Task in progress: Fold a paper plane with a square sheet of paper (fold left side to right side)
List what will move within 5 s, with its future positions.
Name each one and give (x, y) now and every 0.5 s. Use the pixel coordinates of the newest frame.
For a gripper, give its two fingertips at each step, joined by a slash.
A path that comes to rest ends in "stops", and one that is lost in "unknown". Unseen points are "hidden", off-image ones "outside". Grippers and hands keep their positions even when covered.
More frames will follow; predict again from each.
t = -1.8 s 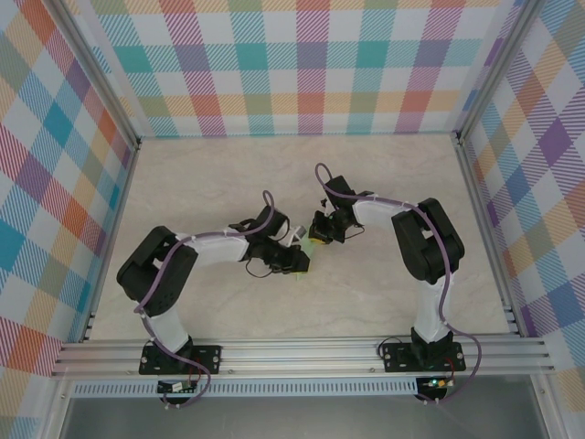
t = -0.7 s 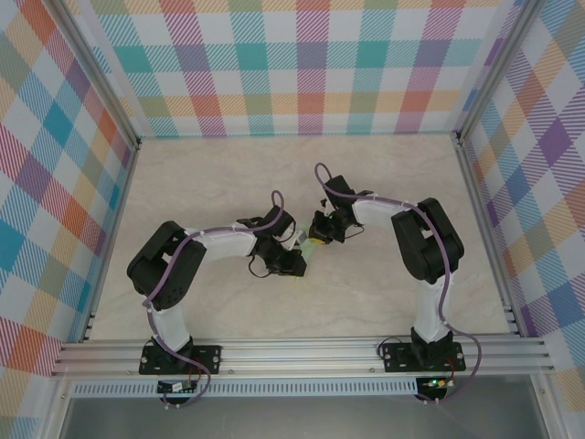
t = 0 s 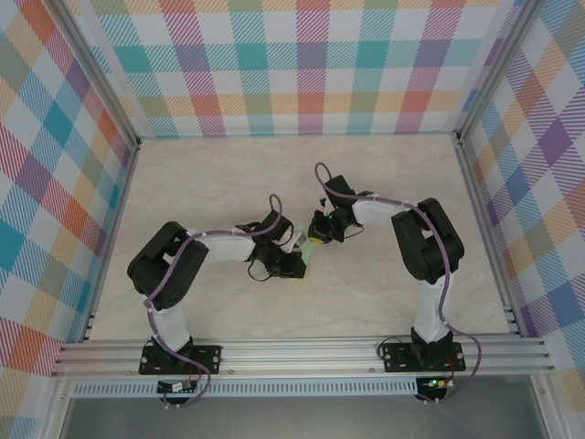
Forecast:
robot's left gripper: (303, 277)/(304, 277) (302, 277)/(302, 277) (302, 277)/(302, 277) (302, 277)/(302, 277) (302, 277)/(302, 277) (302, 277)/(302, 277) (301, 276)/(301, 276) (295, 283)/(295, 283) (291, 284)/(291, 284) (287, 268)/(288, 268) (254, 235)/(270, 234)
robot's right gripper: (310, 238)/(311, 238) (312, 236)/(313, 236) (301, 254)/(301, 254) (298, 252)/(298, 252) (301, 247)/(301, 247) (305, 234)/(306, 234) (312, 224)/(312, 224) (312, 224)/(312, 224) (312, 223)/(312, 223) (312, 220)/(314, 221) (310, 214)/(332, 217)

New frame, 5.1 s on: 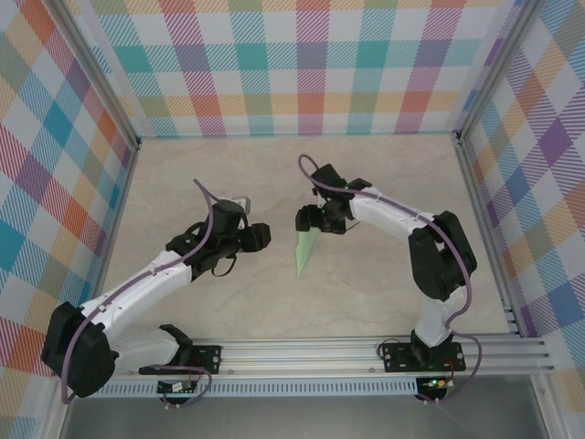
green paper plane: (307, 241) (307, 240) (321, 245) (326, 247) (326, 247) (327, 247) (329, 248) (330, 252) (326, 211) (323, 187) (325, 192)
robot's left gripper: (248, 233)/(265, 232) (241, 232)/(259, 231) (238, 232)/(257, 231) (230, 230)/(261, 227) (225, 232)/(257, 228) (225, 232)/(257, 228) (225, 232)/(257, 228) (223, 233)/(256, 228) (218, 231)/(251, 227) (217, 232)/(251, 230) (217, 234)/(251, 232)
robot's right gripper: (303, 227)/(326, 229) (313, 236)/(313, 236) (337, 247)/(347, 250) (322, 248)/(344, 249) (307, 255)/(332, 254) (316, 256)/(330, 255) (321, 259)/(332, 257) (326, 262)/(330, 262) (325, 211)/(325, 211) (323, 202)/(324, 202) (323, 206)/(326, 206)

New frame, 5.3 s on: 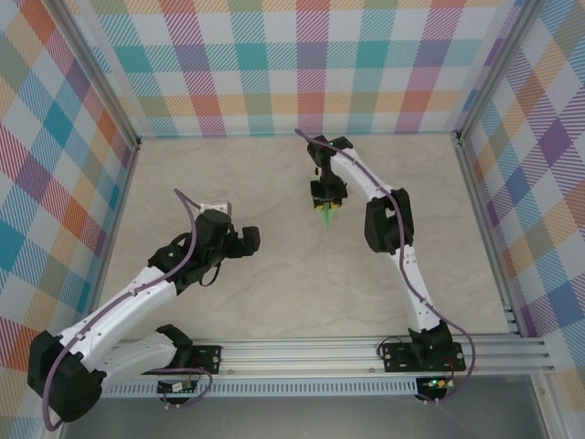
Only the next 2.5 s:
robot's left gripper: (218, 235)/(251, 233) (205, 228)/(238, 221) (155, 228)/(185, 211) (172, 228)/(203, 220) (187, 221)/(217, 218) (187, 220)/(218, 218)
robot's right gripper: (321, 208)/(330, 207) (330, 194)/(353, 192) (395, 219)/(430, 224) (385, 212)/(417, 213) stops

